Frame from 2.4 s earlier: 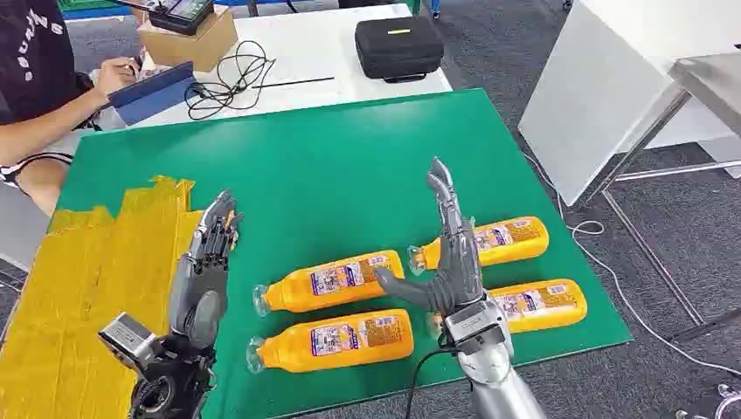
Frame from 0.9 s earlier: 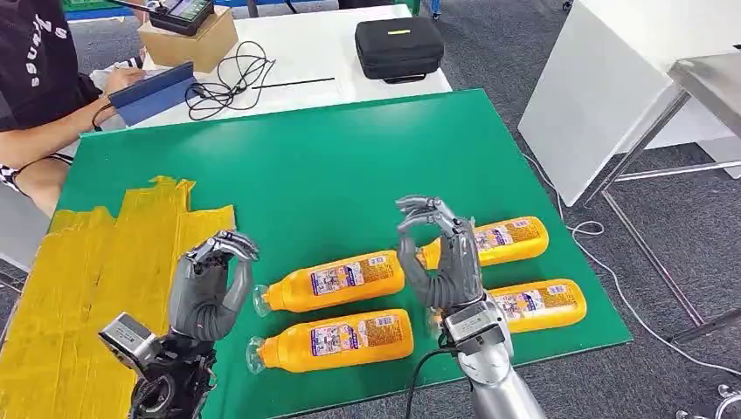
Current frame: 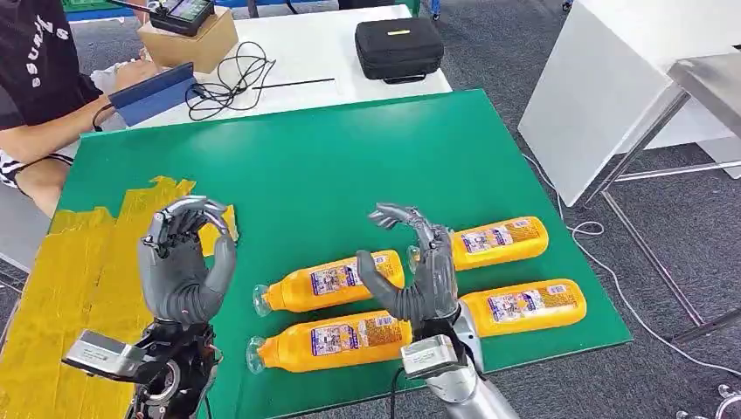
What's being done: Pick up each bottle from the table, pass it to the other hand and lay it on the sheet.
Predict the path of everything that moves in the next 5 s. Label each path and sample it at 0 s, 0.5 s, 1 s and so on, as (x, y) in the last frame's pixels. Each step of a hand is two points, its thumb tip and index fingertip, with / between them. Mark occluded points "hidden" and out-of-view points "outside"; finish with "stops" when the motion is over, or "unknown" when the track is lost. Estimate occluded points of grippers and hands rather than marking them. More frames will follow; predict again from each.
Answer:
left robot hand: (226, 235)/(221, 211) (252, 259)/(168, 152) (252, 258)/(168, 150) (254, 258)/(169, 149) (259, 262)/(185, 162) (264, 266)/(200, 175) (265, 265)/(209, 181) (260, 257)/(206, 177) (260, 252)/(207, 175) stops
right robot hand: (362, 253)/(374, 215) (346, 273)/(408, 185) (346, 273)/(408, 184) (346, 272)/(408, 184) (410, 285)/(454, 202) (474, 298)/(500, 220) (525, 309)/(535, 235) (559, 319)/(551, 248) (562, 315)/(546, 253) (547, 305)/(523, 247) (541, 320)/(519, 264)

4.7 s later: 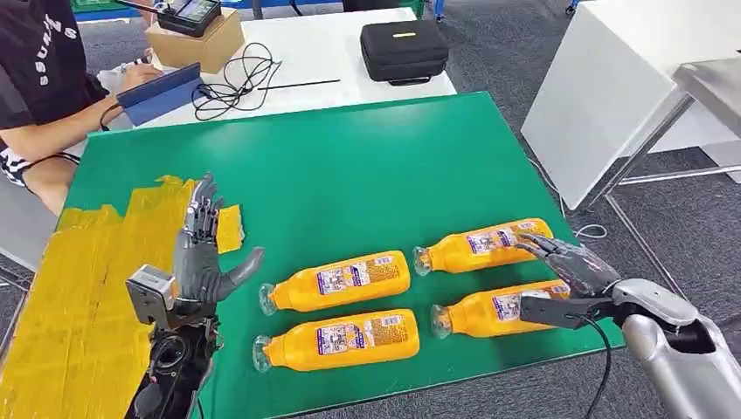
orange bottle: (518, 309) (512, 323) (507, 337) (507, 344) (501, 344) (487, 331) (479, 311) (481, 273) (479, 242) (462, 219) (391, 194)
orange bottle: (342, 340) (342, 340) (342, 340) (342, 340) (337, 338) (327, 333) (320, 335) stops
left robot hand: (261, 249)/(210, 174) (260, 248)/(210, 178) (259, 247)/(210, 183) (259, 247)/(210, 184) (261, 246)/(212, 184) (264, 246)/(215, 183) (264, 247)/(216, 185) (258, 249)/(209, 191) (262, 255)/(212, 194) (278, 255)/(236, 184) (311, 257)/(299, 157)
right robot hand: (542, 301)/(514, 243) (541, 333)/(523, 278) (541, 365)/(531, 313) (541, 368)/(530, 315) (534, 366)/(526, 314) (516, 354)/(519, 306) (505, 339)/(512, 289) (500, 311)/(516, 260) (492, 293)/(517, 238) (464, 274)/(502, 221) (381, 249)/(428, 203)

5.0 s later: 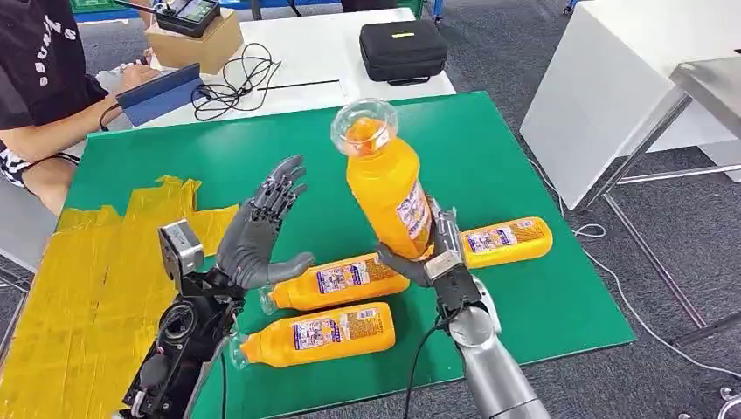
orange bottle: (391, 194) (346, 204) (300, 213) (280, 216) (277, 216) (280, 220) (282, 221) (230, 199) (185, 185) (173, 206) (160, 227)
left robot hand: (311, 257)/(299, 157) (310, 252)/(296, 147) (310, 247)/(294, 137) (307, 243)/(289, 132) (303, 240)/(284, 131) (303, 234)/(292, 171) (306, 236)/(293, 172) (264, 208)/(237, 150) (228, 192)/(193, 139) (217, 219)/(198, 171) (206, 246)/(203, 204)
right robot hand: (381, 249)/(428, 203) (345, 259)/(382, 204) (309, 269)/(336, 205) (291, 274)/(314, 207) (285, 274)/(309, 209) (288, 272)/(313, 211) (293, 273)/(317, 212) (339, 260)/(367, 191) (383, 248)/(416, 175) (425, 246)/(464, 177) (467, 244)/(511, 179)

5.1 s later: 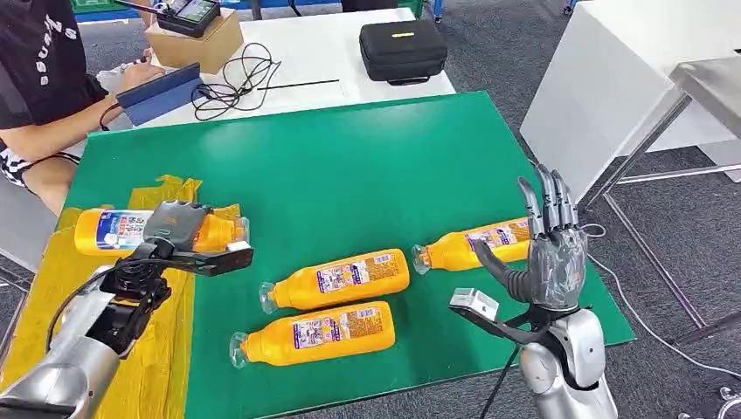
orange bottle: (157, 231) (154, 253) (155, 256) (171, 257) stops
left robot hand: (204, 251)/(204, 211) (197, 270)/(199, 228) (199, 272)/(201, 230) (212, 273)/(210, 208) (220, 273)/(217, 209) (232, 269)/(228, 209) (240, 264)/(223, 196) (248, 260)/(217, 183) (251, 259)/(211, 177) (245, 258)/(198, 172) (237, 250)/(185, 165)
right robot hand: (476, 243)/(521, 179) (471, 235)/(514, 171) (469, 235)/(509, 171) (465, 237)/(504, 172) (462, 237)/(499, 172) (462, 240)/(498, 175) (485, 246)/(501, 181) (508, 252)/(504, 187) (520, 257)/(507, 193) (519, 256)/(508, 197) (510, 257)/(497, 206)
human hand: (152, 76)/(164, 68) (152, 76)/(164, 68) (152, 76)/(164, 68) (152, 76)/(164, 68) (153, 76)/(167, 68) (157, 75)/(175, 65) (158, 74)/(176, 63) (158, 73)/(178, 61) (157, 73)/(177, 62) (154, 73)/(170, 65) (150, 72)/(161, 63)

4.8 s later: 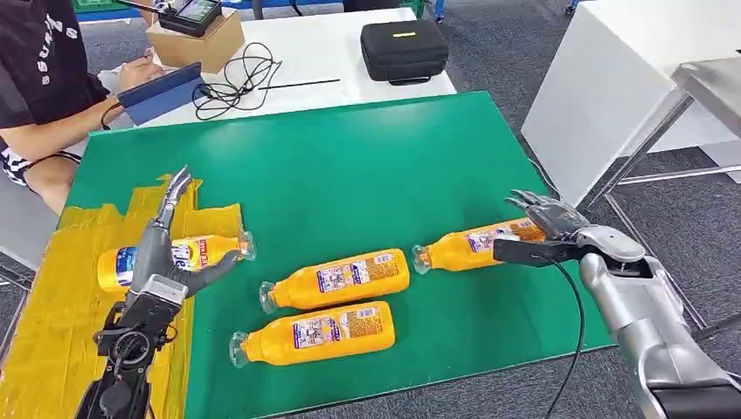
orange bottle: (173, 260) (173, 260) (173, 260) (173, 260) (154, 177) (156, 107) (184, 109) stops
orange bottle: (486, 244) (482, 244) (491, 256) (489, 250) (475, 224) (471, 188) (476, 181) (437, 184) (373, 199) (308, 213) (268, 223)
left robot hand: (239, 253)/(186, 167) (235, 245)/(183, 162) (239, 236)/(188, 153) (239, 239)/(189, 159) (243, 247)/(200, 167) (253, 248)/(219, 168) (274, 248)/(250, 163) (289, 248)/(274, 160) (292, 246)/(280, 162) (295, 244)/(287, 164) (295, 244)/(287, 171)
right robot hand: (515, 250)/(506, 199) (502, 266)/(484, 215) (514, 278)/(493, 231) (508, 272)/(499, 229) (489, 252)/(493, 208) (471, 221)/(499, 179) (455, 214)/(505, 179) (412, 219)/(467, 187) (359, 240)/(401, 196) (306, 262)/(336, 205) (275, 275)/(296, 211)
human hand: (150, 73)/(162, 66) (150, 71)/(159, 58) (153, 74)/(162, 65) (103, 176)/(130, 157) (96, 157)/(139, 166) (137, 116)/(178, 137) (166, 114)/(181, 116) (133, 79)/(140, 64) (137, 79)/(146, 66) (141, 79)/(152, 68) (144, 79)/(155, 69)

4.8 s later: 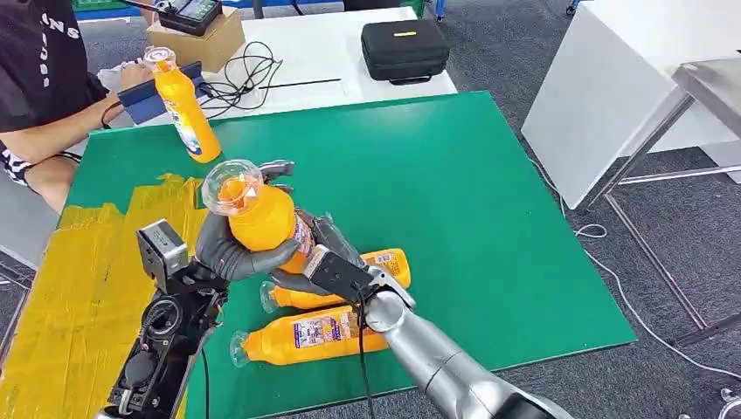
orange bottle: (270, 222) (266, 223) (254, 221) (173, 179) (194, 224) (196, 250) (184, 260) (178, 248) (191, 249) (204, 251) (210, 252)
left robot hand: (296, 243)/(291, 166) (294, 244)/(281, 178) (279, 237)/(264, 170) (208, 188)/(179, 134) (231, 240)/(227, 193) (235, 268)/(239, 224) (227, 279)/(229, 232) (221, 276)/(217, 214) (232, 266)/(222, 198) (242, 256)/(226, 182) (242, 259)/(230, 173)
right robot hand: (274, 274)/(296, 211) (276, 275)/(296, 211) (300, 256)/(320, 167) (330, 243)/(361, 157) (347, 240)/(379, 155) (352, 242)/(383, 158) (349, 248)/(376, 163) (343, 249)/(367, 165) (351, 255)/(367, 174) (359, 260)/(366, 183) (371, 279)/(367, 205)

